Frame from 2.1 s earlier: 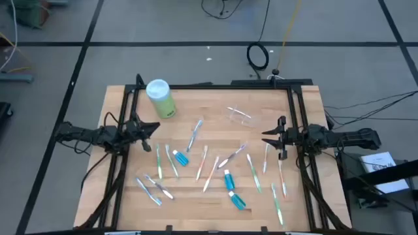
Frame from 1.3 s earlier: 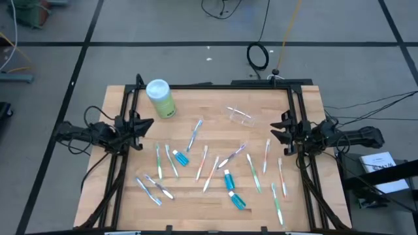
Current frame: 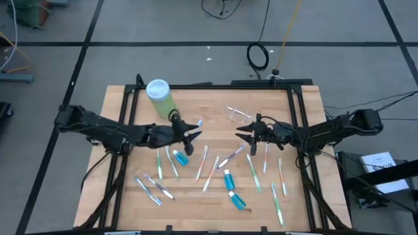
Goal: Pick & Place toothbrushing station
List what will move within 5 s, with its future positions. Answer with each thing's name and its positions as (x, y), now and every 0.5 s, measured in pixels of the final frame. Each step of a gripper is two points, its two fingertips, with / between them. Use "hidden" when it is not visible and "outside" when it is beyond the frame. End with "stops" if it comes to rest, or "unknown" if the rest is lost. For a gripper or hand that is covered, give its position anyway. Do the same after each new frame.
blue toothbrush: (194, 135) (194, 135) (194, 135) (194, 135) (194, 135) (195, 133) (211, 123) (232, 103) (236, 94) (235, 89) (233, 89)
robot's left gripper: (200, 127)/(203, 132) (199, 125)/(203, 129) (196, 127)/(200, 130) (197, 124)/(201, 127) (193, 126)/(197, 129) (198, 127)/(198, 127) (217, 118)/(217, 118) (236, 99)/(236, 99) (237, 85)/(237, 85) (236, 84)/(236, 84) (234, 86)/(234, 86)

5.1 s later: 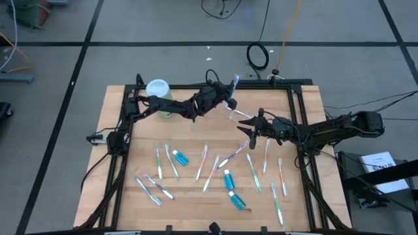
blue toothbrush: (233, 89) (234, 101) (230, 103) (227, 104) (225, 104) stops
robot's left gripper: (234, 85)/(234, 85) (235, 98)/(235, 98) (230, 99)/(232, 103) (213, 94)/(217, 100) (196, 99)/(199, 105) (188, 110)/(191, 116) (189, 103)/(193, 109) (192, 108)/(194, 114) stops
robot's right gripper: (237, 126)/(238, 122) (237, 126)/(238, 122) (238, 129)/(239, 124) (238, 132)/(239, 128) (236, 139)/(237, 135) (234, 142)/(235, 138) (219, 168)/(218, 164) (227, 172)/(228, 166) (225, 172)/(231, 166) (224, 174)/(229, 170) (225, 173)/(228, 171)

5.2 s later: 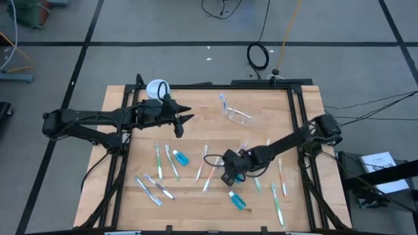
blue toothbrush: (224, 105) (224, 105) (224, 105) (228, 106) (230, 105) (232, 102) stops
small teal mouthwash bottle: (236, 174) (233, 125) (231, 108) (239, 109) (244, 109) stops
robot's right gripper: (224, 170)/(226, 167) (227, 116)/(230, 113) (227, 103)/(229, 100) (235, 104)/(238, 101) (238, 105)/(241, 102) (239, 105)/(243, 102) (239, 105)/(243, 102) (238, 104)/(243, 98) (236, 134)/(240, 129) (239, 147)/(243, 145) (242, 148)/(246, 148)

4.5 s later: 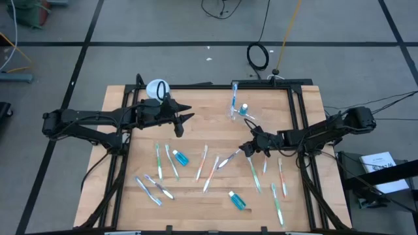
purple toothbrush: (231, 157) (231, 157) (231, 156) (229, 157) (228, 157) (227, 157) (227, 157) (226, 157) (227, 150) (247, 122) (260, 111)
orange toothbrush: (266, 157) (266, 157) (266, 156) (261, 155) (260, 154) stops
robot's right gripper: (239, 147)/(243, 145) (242, 148)/(246, 148) (242, 142)/(247, 142) (240, 142)/(242, 141) (237, 142)/(240, 139) (233, 142)/(236, 137) (234, 144)/(236, 141) (232, 141)/(232, 141) (232, 131)/(232, 131) (259, 103)/(259, 103) (271, 94)/(271, 94)

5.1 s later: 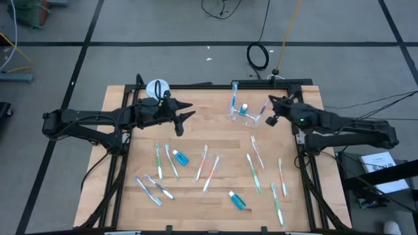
robot's left gripper: (193, 105)/(196, 111) (193, 105)/(196, 112) (193, 105)/(195, 112) (193, 105)/(196, 112) (193, 105)/(196, 112) (193, 105)/(196, 112) (193, 105)/(196, 112) (198, 112)/(200, 118) (176, 135)/(180, 139) (154, 148)/(160, 149) (149, 149)/(155, 149)
robot's right gripper: (270, 96)/(270, 96) (261, 91)/(261, 91) (264, 88)/(264, 88) (264, 86)/(264, 86) (264, 92)/(264, 92) (261, 100)/(262, 99) (254, 107)/(258, 101) (244, 130)/(247, 124) (244, 124)/(247, 118) stops

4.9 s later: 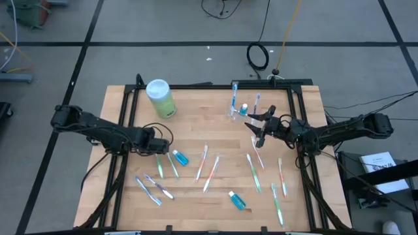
green toothbrush: (159, 161) (155, 161) (156, 160) hidden (217, 111) (228, 104) (234, 101) (231, 104) stops
robot's left gripper: (150, 149)/(156, 149) (152, 148)/(155, 148) (155, 147)/(155, 147) (177, 125)/(178, 125) (208, 105)/(209, 107) (231, 94)/(232, 95) (235, 93)/(236, 94) (232, 96)/(233, 97) (228, 94)/(233, 99) (216, 89)/(222, 95) (206, 120)/(206, 128)

